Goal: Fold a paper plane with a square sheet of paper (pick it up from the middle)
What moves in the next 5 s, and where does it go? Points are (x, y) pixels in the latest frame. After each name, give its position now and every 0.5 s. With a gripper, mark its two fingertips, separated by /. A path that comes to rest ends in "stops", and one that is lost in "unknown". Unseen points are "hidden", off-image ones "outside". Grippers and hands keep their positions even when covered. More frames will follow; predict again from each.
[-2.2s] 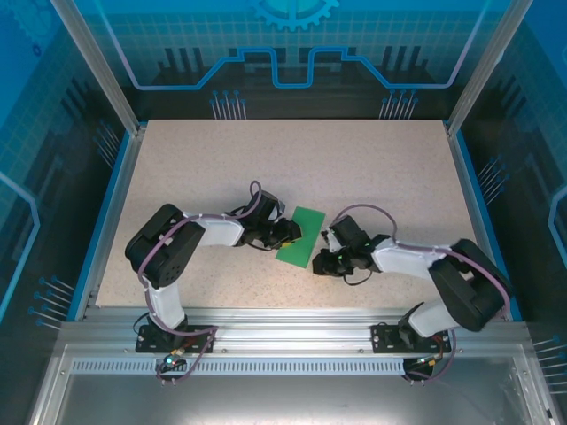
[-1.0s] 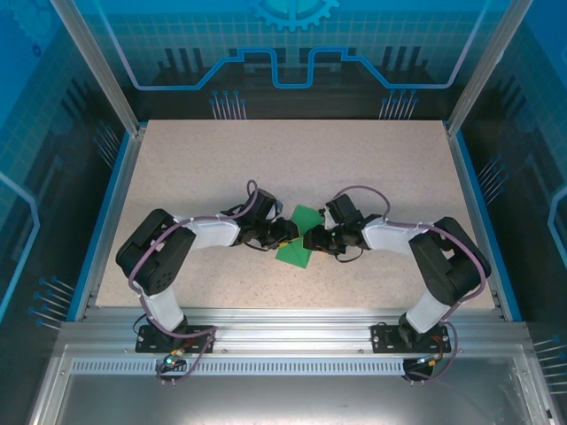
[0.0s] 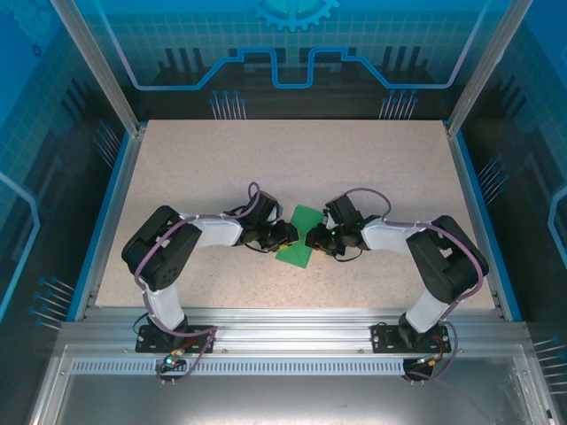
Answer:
robot's left gripper: (290, 244)/(297, 240) (290, 244)/(297, 240) (291, 242)/(298, 239) (292, 243)/(297, 240) (292, 243)/(298, 240) (292, 243)/(298, 240) (292, 243)/(298, 240) (292, 242)/(298, 239) (291, 243)/(297, 240) (281, 241)/(293, 237) (272, 254)/(287, 250)
robot's right gripper: (306, 244)/(314, 248) (302, 240)/(308, 243) (308, 234)/(322, 240) (305, 235)/(318, 240) (302, 234)/(313, 239) (312, 217)/(326, 223) (309, 217)/(323, 223) (303, 227)/(316, 233) (312, 238)/(325, 243) (305, 249)/(318, 255) (307, 247)/(320, 254)

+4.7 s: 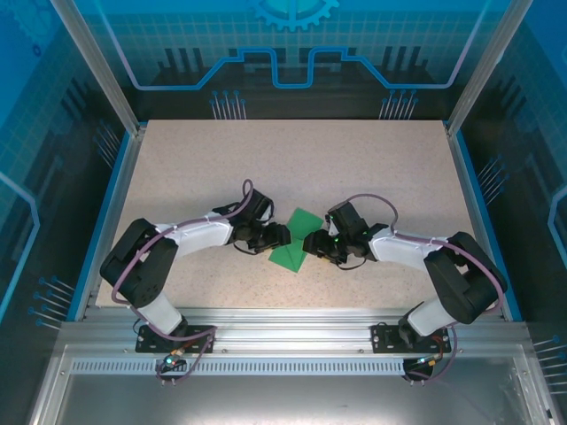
green folded paper: (296, 240) (296, 240) (298, 241) (299, 242) (299, 242) (299, 242) (299, 242) (299, 242) (299, 242) (299, 241) (315, 224)
robot's left gripper: (274, 247)/(288, 243) (274, 257)/(289, 254) (287, 269)/(302, 265) (290, 245)/(297, 242) (297, 241)/(302, 239) (294, 243)/(300, 240) (293, 248)/(298, 246) (293, 249)/(298, 247) (293, 249)/(298, 247) (293, 249)/(298, 247) (284, 233)/(294, 229)
robot's right gripper: (305, 249)/(318, 255) (309, 246)/(322, 252) (314, 248)/(327, 254) (313, 245)/(325, 251) (310, 250)/(323, 255) (307, 248)/(318, 253) (307, 249)/(317, 253) (307, 249)/(316, 253) (305, 250)/(312, 253) (306, 250)/(310, 252) (319, 236)/(319, 236)

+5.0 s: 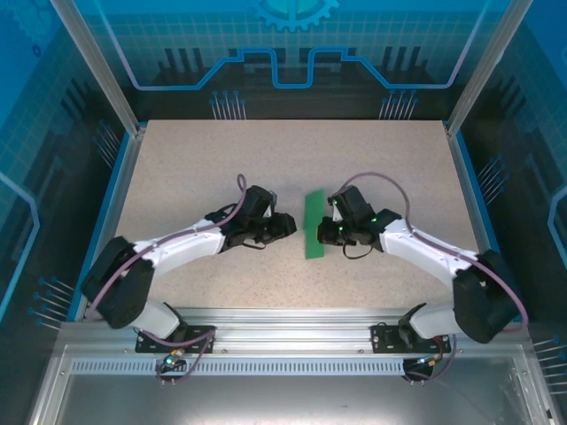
green folded paper: (315, 224) (330, 221) (309, 242) (301, 251) (301, 251) (301, 251) (301, 251) (303, 250) stops
robot's left gripper: (284, 232)/(294, 228) (245, 235)/(257, 228) (212, 246)/(228, 235) (221, 258)/(239, 247) (235, 264)/(252, 255) (248, 265)/(265, 258) (264, 262)/(281, 257) (283, 257)/(296, 252) (293, 242)/(305, 236) (287, 248)/(297, 244) (287, 252)/(296, 249)
robot's right gripper: (320, 235)/(320, 235) (333, 233)/(335, 232) (285, 262)/(296, 255) (326, 255)/(346, 256) (330, 268)/(348, 270) (322, 270)/(337, 272) (311, 259)/(324, 262) (311, 258)/(323, 260) (312, 269)/(323, 271) (307, 265)/(317, 268) (309, 260)/(317, 262)

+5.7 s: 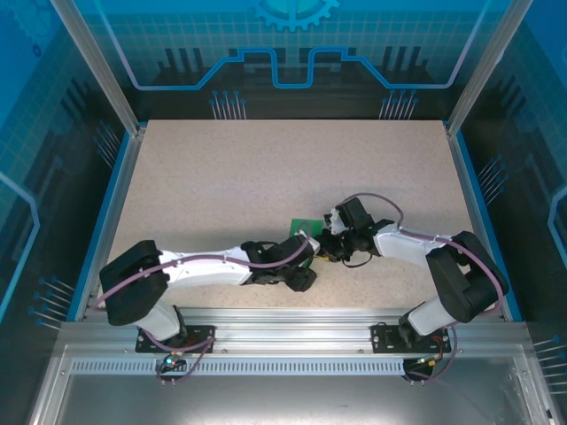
robot's left gripper: (294, 266)/(309, 277) (297, 263)/(310, 274) (298, 265)/(313, 279) (299, 263)/(311, 275) (301, 265)/(304, 268) (298, 263)/(299, 264) (298, 258)/(298, 259) (296, 257)/(297, 258) (293, 256)/(293, 256) stops
robot's right gripper: (309, 253)/(314, 255) (310, 252)/(315, 254) (309, 252)/(314, 254) (311, 251)/(316, 253) (311, 251)/(315, 253) (310, 250)/(315, 252) (315, 246)/(322, 248) (310, 234)/(315, 234) stops

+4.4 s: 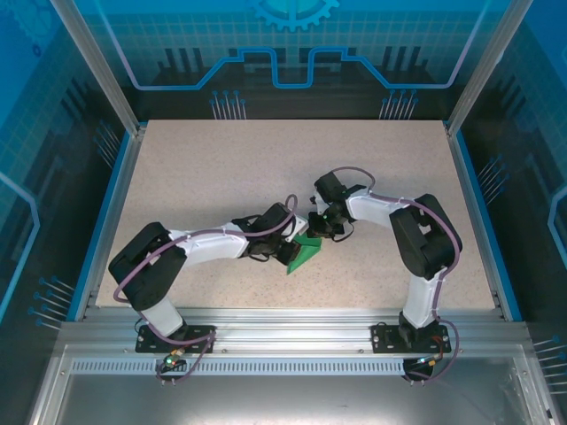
robot's right gripper: (310, 236)/(314, 236) (311, 236)/(315, 236) (310, 236)/(315, 236) (310, 236)/(315, 236) (310, 236)/(315, 236) (318, 240)/(322, 241) (303, 252)/(306, 253) (303, 256)/(306, 257) (309, 245)/(312, 247) (313, 250)/(316, 252) (317, 245)/(320, 247)

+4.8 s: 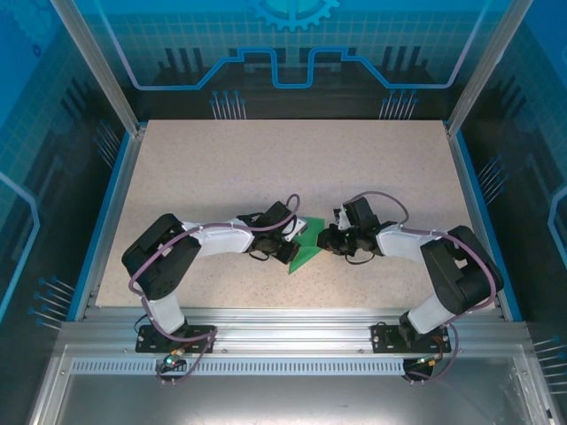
robot's right gripper: (317, 244)/(320, 246) (318, 247)/(321, 248) (320, 238)/(324, 240) (306, 252)/(309, 253) (307, 255)/(311, 257) (305, 255)/(308, 257) (304, 257)/(307, 258) (301, 257)/(304, 259) (298, 261)/(302, 262) (298, 260)/(301, 262) (295, 267)/(299, 268)

